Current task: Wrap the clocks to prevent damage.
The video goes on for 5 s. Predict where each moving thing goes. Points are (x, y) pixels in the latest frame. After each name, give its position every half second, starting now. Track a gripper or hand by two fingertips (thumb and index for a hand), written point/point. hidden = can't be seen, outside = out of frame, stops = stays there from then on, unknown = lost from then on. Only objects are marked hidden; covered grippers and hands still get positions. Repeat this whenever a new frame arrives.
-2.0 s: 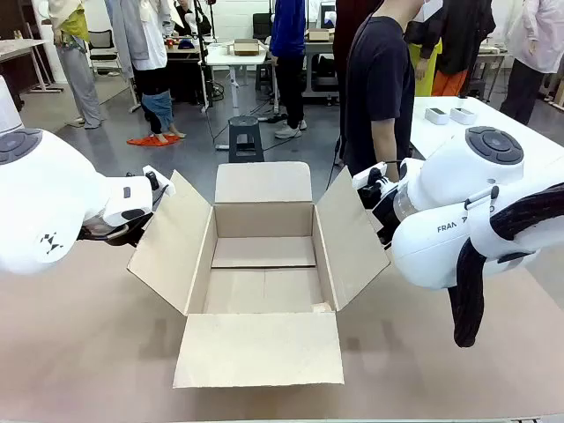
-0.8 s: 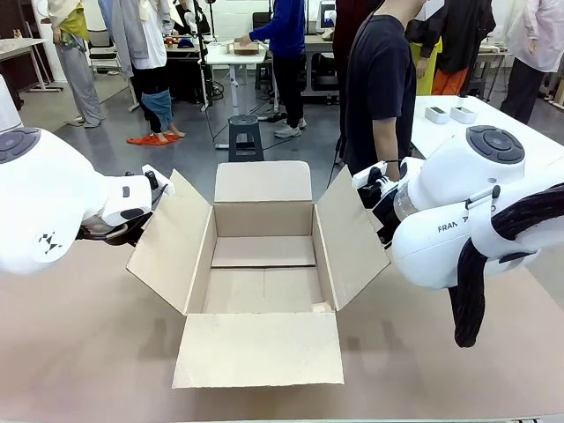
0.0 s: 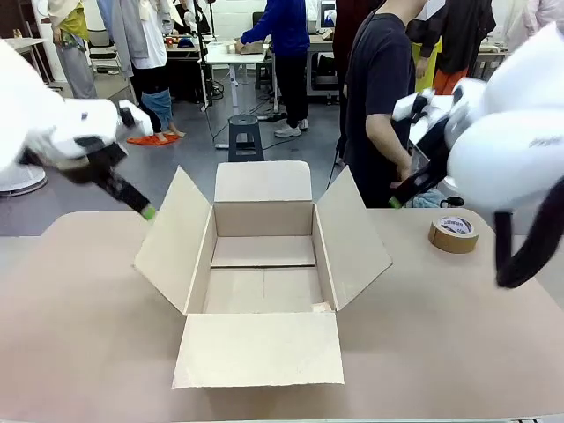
small white clock: hidden hidden (437, 115) (438, 114) hidden hidden (471, 138) stops
small white clock: hidden hidden hidden (464, 115) hidden hidden (489, 138) stops
bubble wrap sheet: hidden (483, 145) (483, 145) (483, 145) (483, 145) (484, 145) (485, 145) (485, 139) (476, 135) (468, 145) (467, 145)
hand on the left: (408, 182)/(397, 187) outside outside (478, 119)/(485, 122) (504, 131)/(509, 135) (529, 147)/(534, 150) (554, 163)/(558, 166) (555, 138)/(561, 141) (521, 133)/(528, 136) (483, 162)/(490, 168) (462, 160)/(466, 165)
hand on the right: outside outside outside (429, 112)/(445, 108) outside outside outside outside (461, 108)/(471, 110) (434, 125)/(442, 126) (414, 126)/(420, 125)
robot's left gripper: (151, 216)/(125, 197) (140, 165)/(115, 141) (145, 168)/(124, 150) (100, 121)/(117, 115) (38, 93)/(53, 79) (14, 79)/(18, 62) (19, 84)/(21, 67) (26, 86)/(28, 73) (34, 87)/(35, 83) stops
robot's right gripper: (427, 184)/(394, 203) (454, 130)/(416, 156) (444, 128)/(408, 147) (474, 62)/(457, 60) (495, 86)/(481, 91) (513, 86)/(497, 94) (513, 87)/(497, 97) (497, 95)/(493, 97) (498, 97)/(496, 99) stops

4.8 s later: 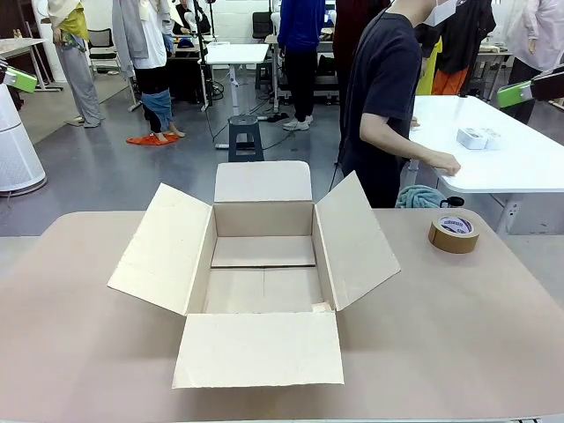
hand on the left: (454, 165)/(458, 169) (473, 154)/(478, 160) (492, 143)/(498, 150) (493, 146)/(506, 152) outside outside outside outside outside outside outside
hand on the right: (414, 126)/(420, 125) outside outside (477, 135)/(492, 131) outside outside outside outside outside outside outside
robot's left gripper: (35, 87)/(35, 87) (79, 96)/(79, 96) (148, 162)/(148, 162) (151, 178)/(151, 178) (154, 180)/(154, 180) (147, 204)/(146, 204) (147, 208)/(147, 208) (158, 207)/(158, 207) (156, 233)/(155, 233) (151, 251)/(151, 251) (154, 262)/(154, 262)
robot's right gripper: (499, 101)/(499, 101) (450, 103)/(450, 103) (361, 188)/(361, 188) (352, 195)/(351, 196) (355, 199)/(355, 200) (378, 218)/(377, 218) (369, 224)/(368, 224) (369, 228)/(369, 228) (370, 241)/(370, 241) (374, 267)/(373, 268) (372, 273)/(372, 274)

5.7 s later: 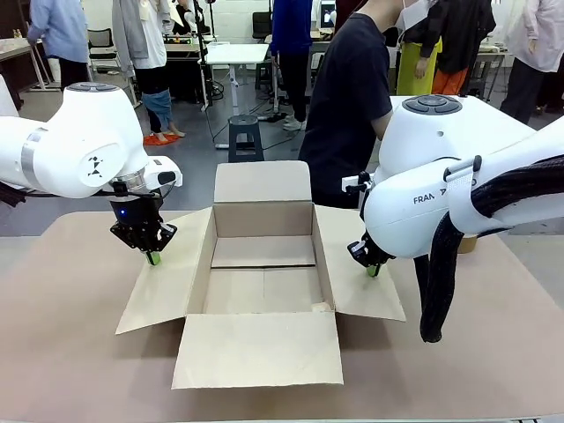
small white clock: hidden hidden hidden hidden hidden (342, 151) (284, 164) (263, 244) (263, 287) stops
small white clock: hidden hidden hidden hidden hidden (339, 142) (284, 153) (264, 228) (264, 269) stops
bubble wrap sheet: hidden hidden hidden hidden hidden (341, 143) (284, 152) (264, 229) (264, 266) stops
hand on the left: outside outside outside outside (401, 143)/(410, 150) (323, 130)/(323, 145) (274, 134)/(254, 153) (251, 198)/(227, 225) (252, 241)/(227, 266) outside outside
hand on the right: outside outside outside outside outside (335, 127)/(358, 137) (306, 136)/(317, 153) (278, 195)/(299, 216) (274, 233)/(293, 254) outside outside
robot's left gripper: (155, 262)/(155, 262) (155, 262)/(155, 262) (155, 262)/(155, 262) (155, 262)/(155, 262) (155, 262)/(155, 262) (155, 262)/(155, 262) (155, 262)/(155, 262) (155, 262)/(155, 262) (155, 262)/(155, 262) (155, 260)/(155, 260) (128, 197)/(128, 197)
robot's right gripper: (371, 272)/(371, 272) (371, 272)/(371, 272) (371, 272)/(371, 272) (371, 272)/(371, 272) (371, 272)/(371, 272) (371, 272)/(371, 272) (371, 272)/(371, 272) (371, 272)/(371, 272) (371, 272)/(371, 272) (372, 271)/(372, 271) (424, 209)/(424, 209)

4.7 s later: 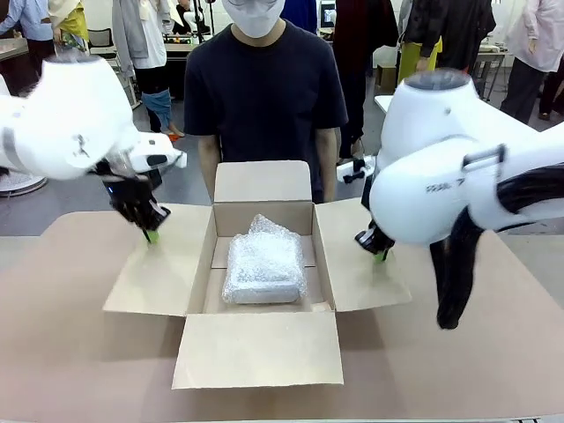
hand on the left: outside outside outside outside outside outside (230, 226)/(216, 247) (194, 289)/(176, 332) (210, 256)/(206, 290) (226, 206)/(217, 230) outside
hand on the right: outside outside outside outside outside (283, 188)/(288, 200) (265, 203)/(275, 218) (264, 204)/(276, 220) (262, 203)/(280, 221) (263, 224)/(290, 250) (265, 238)/(296, 269)
robot's left gripper: (153, 237)/(152, 237) (98, 189)/(98, 189) (79, 187)/(79, 187) (35, 188)/(35, 188) stops
robot's right gripper: (381, 255)/(381, 255) (445, 189)/(445, 189) (455, 182)/(455, 183) (482, 195)/(482, 195) (506, 204)/(507, 204) stops

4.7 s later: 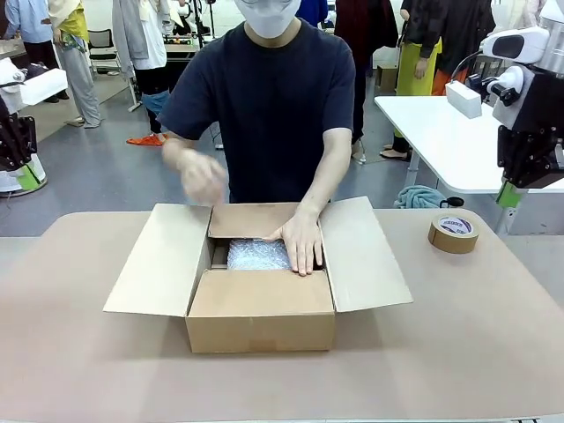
cardboard box: (259, 274) (259, 274) (259, 274) (259, 274) (259, 274) (259, 274) (259, 273) (260, 272) (260, 271) (274, 268) (282, 268)
robot's left gripper: (33, 188)/(33, 188) (33, 188)/(33, 188) (58, 208)/(58, 208) (78, 246)/(78, 246) (76, 244)/(76, 244) (95, 248)/(95, 247) (123, 274)/(123, 274) (152, 268)/(152, 268) (156, 261)/(156, 261) (180, 242)/(180, 242) (204, 238)/(204, 238)

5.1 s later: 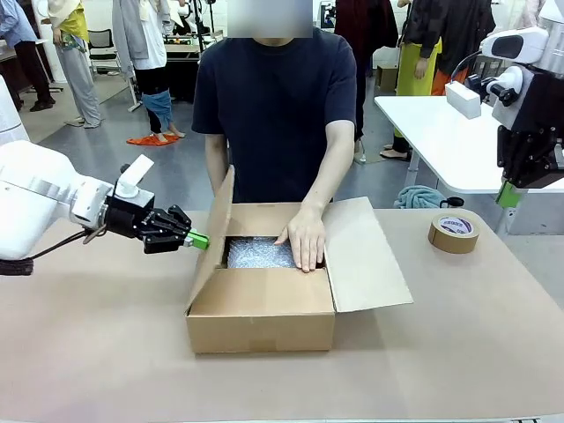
hand on the right: (275, 243)/(299, 267) (275, 237)/(298, 261) (274, 231)/(297, 255) outside outside outside outside outside outside outside outside
robot's left gripper: (207, 242)/(207, 242) (215, 255)/(215, 255) (209, 250)/(209, 249) stops
robot's right gripper: (505, 203)/(506, 204) (505, 203)/(506, 204) (505, 203)/(506, 204) (505, 203)/(506, 204) (505, 203)/(506, 204) (505, 203)/(506, 204) (505, 203)/(506, 204) (505, 203)/(506, 204) (479, 215)/(479, 215) (455, 249)/(455, 249) (458, 245)/(458, 246)

